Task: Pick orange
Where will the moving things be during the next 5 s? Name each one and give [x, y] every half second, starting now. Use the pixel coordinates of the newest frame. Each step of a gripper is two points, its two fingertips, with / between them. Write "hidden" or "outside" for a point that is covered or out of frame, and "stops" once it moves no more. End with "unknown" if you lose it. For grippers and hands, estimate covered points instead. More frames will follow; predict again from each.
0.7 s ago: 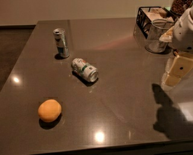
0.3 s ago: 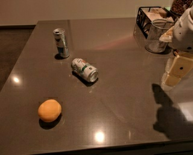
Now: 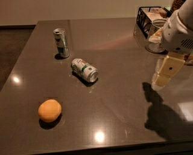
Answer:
robot gripper: [156, 89]/[150, 40] [138, 90]/[130, 44] [128, 92]/[118, 48] [122, 96]/[108, 52] [113, 99]/[98, 54] [102, 103]/[85, 58] [87, 113]/[70, 66] [75, 122]/[60, 74] [64, 131]/[50, 83] [55, 135]/[43, 90] [52, 129]/[43, 94]

